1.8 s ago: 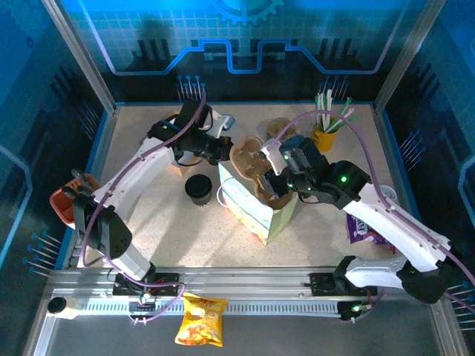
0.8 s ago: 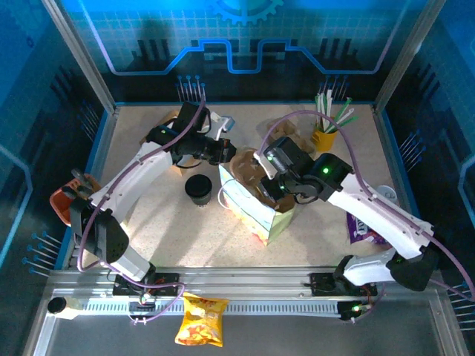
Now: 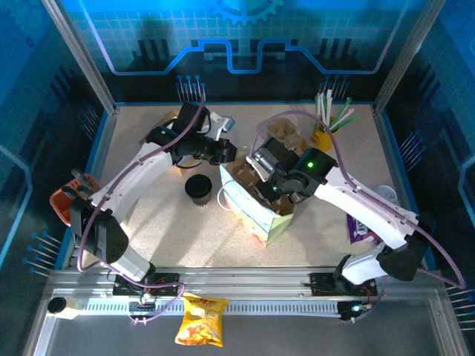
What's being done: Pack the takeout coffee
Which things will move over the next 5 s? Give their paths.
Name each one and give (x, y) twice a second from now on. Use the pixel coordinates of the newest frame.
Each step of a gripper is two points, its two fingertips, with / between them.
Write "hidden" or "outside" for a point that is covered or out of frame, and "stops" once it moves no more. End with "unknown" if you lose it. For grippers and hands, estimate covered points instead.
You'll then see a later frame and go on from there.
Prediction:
brown pulp cup carrier: (258, 185) (259, 188) (260, 191) (260, 195) (257, 201) (254, 206) stops
robot's left gripper: (236, 155)/(237, 156) (234, 153)/(240, 154) (226, 147)/(239, 151) (217, 143)/(233, 147) (215, 143)/(232, 148) (214, 145)/(232, 150) (212, 145)/(231, 151) (211, 145)/(230, 150) (206, 145)/(226, 151) (196, 136)/(217, 143) (202, 142)/(223, 148)
robot's right gripper: (261, 192)/(266, 189) (261, 197)/(266, 193) (259, 199)/(264, 195) (258, 206)/(264, 202) (255, 214)/(261, 208) (251, 218)/(258, 212) (248, 220)/(259, 210) (243, 212)/(257, 201) (239, 200)/(253, 188) (238, 186)/(254, 174) (262, 156)/(288, 141)

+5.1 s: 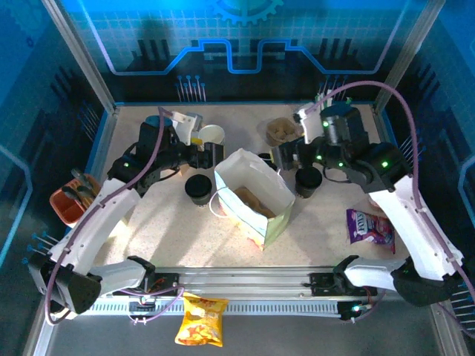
black lidded coffee cup: (307, 182) (307, 182) (307, 182) (307, 182) (307, 182) (307, 182) (307, 182) (307, 182) (308, 182) (309, 181) (318, 172)
robot's right gripper: (275, 149)/(302, 137) (311, 156)/(340, 153) (301, 172)/(327, 167) (299, 175)/(324, 170) (299, 177)/(321, 172) (299, 178)/(319, 173) (299, 179)/(319, 174) (300, 179)/(319, 174) (300, 179)/(318, 174) (302, 178)/(318, 173) (310, 170)/(327, 165)

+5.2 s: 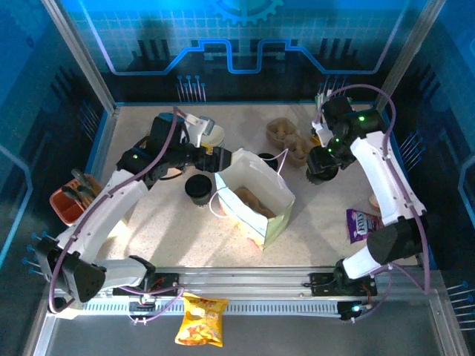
black lidded coffee cup: (321, 169) (327, 162) (322, 158) (318, 154) (303, 161) (285, 172) (267, 182) (263, 194) (266, 202) stops
robot's left gripper: (211, 149)/(231, 156) (220, 154)/(235, 161) (228, 157)/(236, 161) (230, 160)/(233, 161) stops
robot's right gripper: (315, 168)/(333, 163) (323, 163)/(343, 157) (326, 160)/(346, 154) (322, 157)/(341, 150) (302, 168)/(319, 158) (277, 184)/(293, 170) (264, 187)/(279, 174) (258, 197)/(273, 184) (261, 206)/(276, 193) (260, 206)/(274, 194) (260, 209)/(274, 197)

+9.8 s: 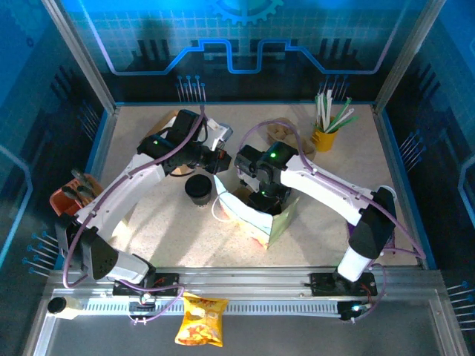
robot's right gripper: (260, 215)/(274, 203) (261, 215)/(274, 203) (261, 214)/(274, 202) (261, 213)/(275, 201) (260, 209)/(274, 197) (261, 202)/(275, 190) (264, 199)/(277, 186) (262, 209)/(274, 196) (261, 211)/(274, 199) stops

